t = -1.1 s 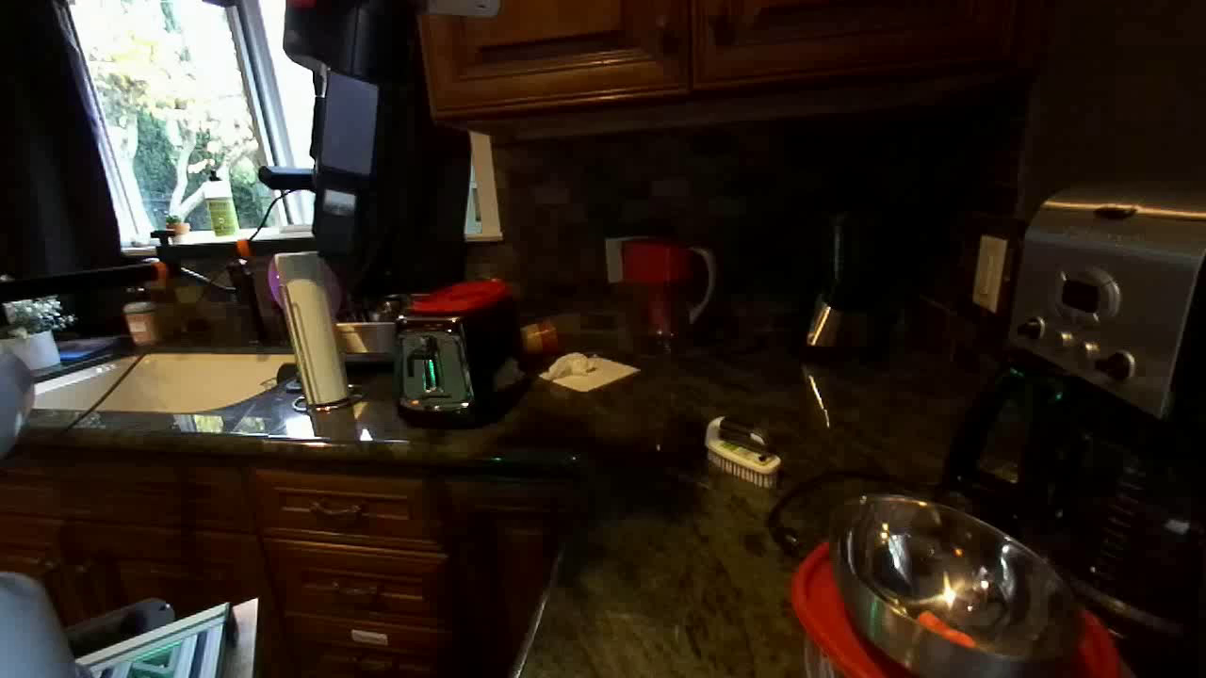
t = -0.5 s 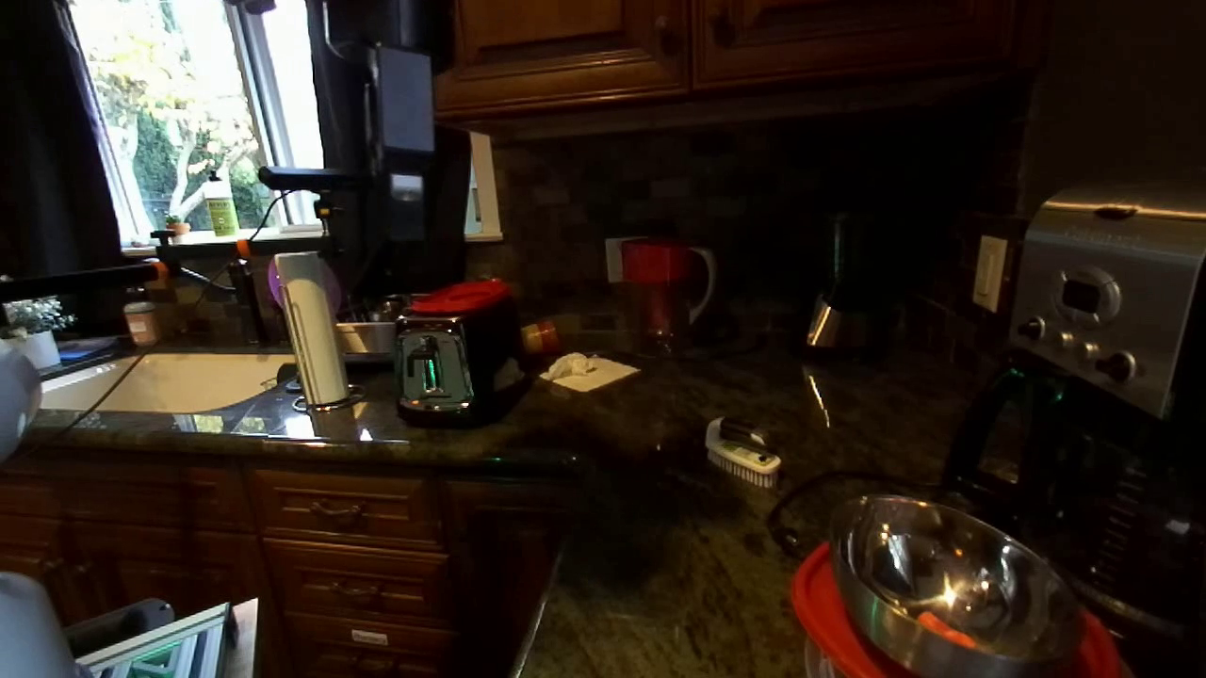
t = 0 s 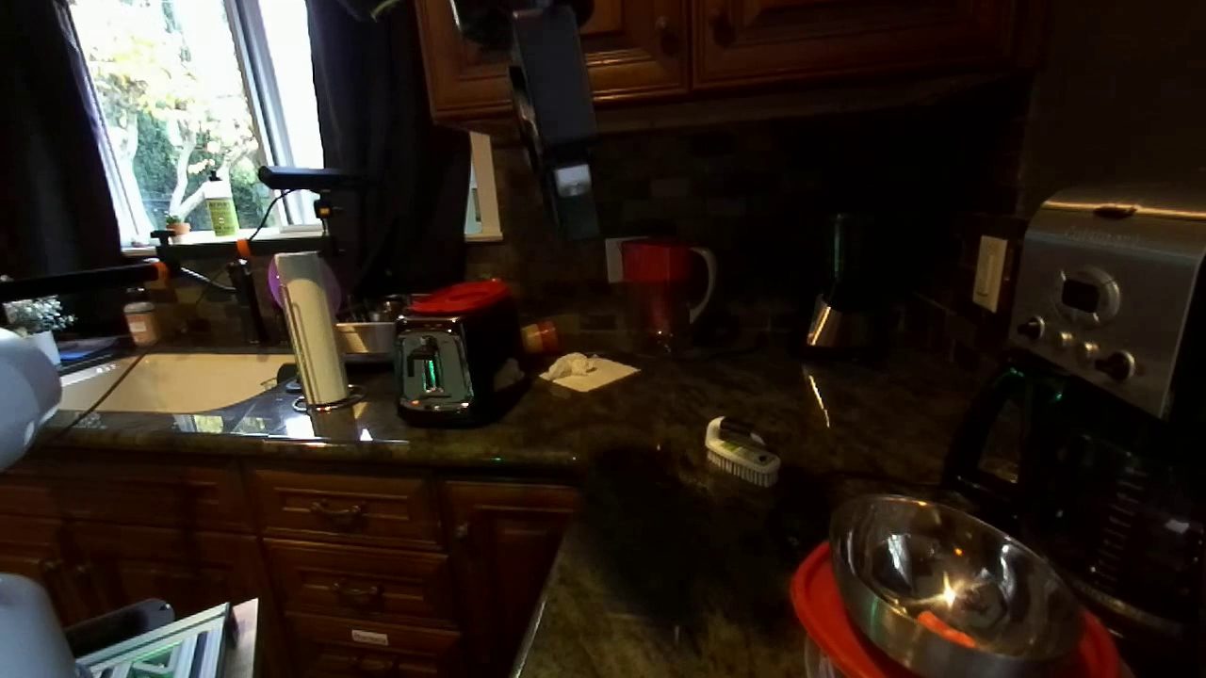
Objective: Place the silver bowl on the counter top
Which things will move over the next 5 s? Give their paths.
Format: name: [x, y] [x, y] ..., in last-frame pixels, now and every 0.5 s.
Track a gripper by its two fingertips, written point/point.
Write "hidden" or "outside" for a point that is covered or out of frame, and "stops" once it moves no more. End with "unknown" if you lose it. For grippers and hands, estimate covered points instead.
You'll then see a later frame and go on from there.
silver bowl: [955, 588] [955, 588] [955, 588] [955, 588] [955, 587] [951, 582] [886, 529] [802, 471] [683, 412] [688, 394] [678, 360]
gripper: [585, 238]/[565, 228] [643, 245]/[616, 234] [862, 415]/[787, 364] [906, 547]/[824, 469] [881, 570]/[806, 497] [867, 577]/[831, 544] [862, 538]/[857, 533] [758, 446]/[754, 444] [641, 411]/[637, 410] [658, 386]/[654, 386] [654, 365]/[651, 366]

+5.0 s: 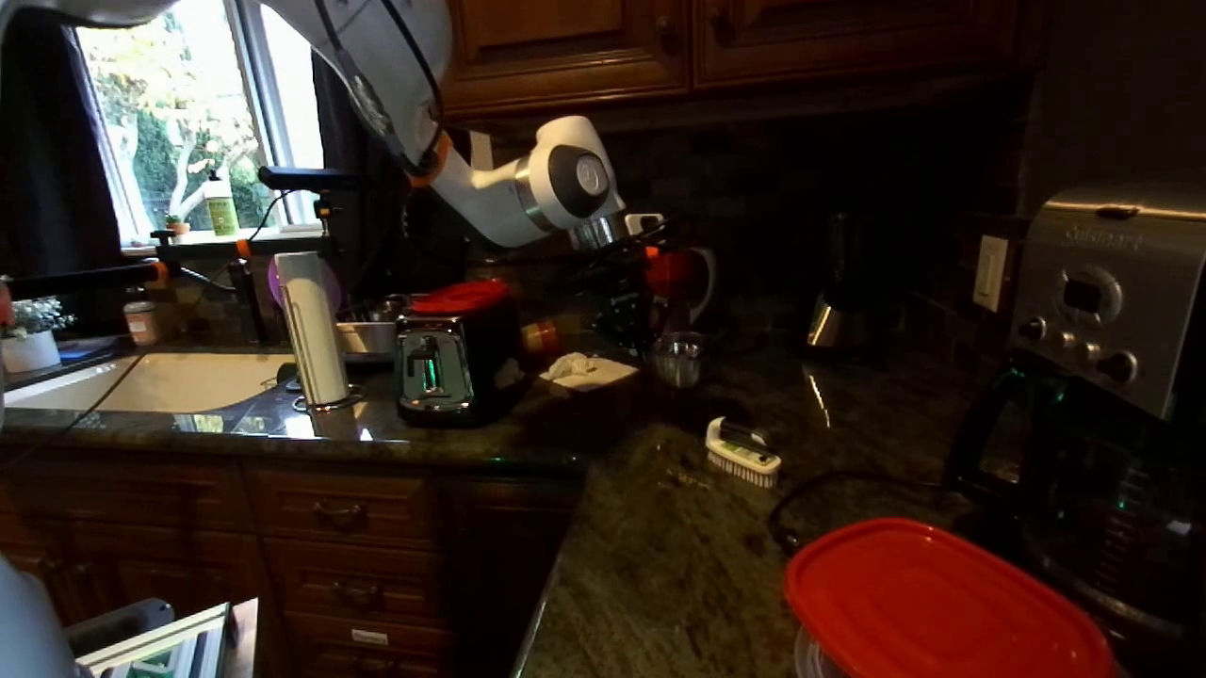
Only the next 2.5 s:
silver bowl: [678, 360] [714, 365] [779, 375] [816, 393] [819, 406] [818, 409]
gripper: [654, 365]/[651, 366] [673, 369]/[670, 370] [752, 382]/[749, 383] [785, 402]/[781, 402] [785, 410]/[782, 411] [792, 396]/[769, 400]

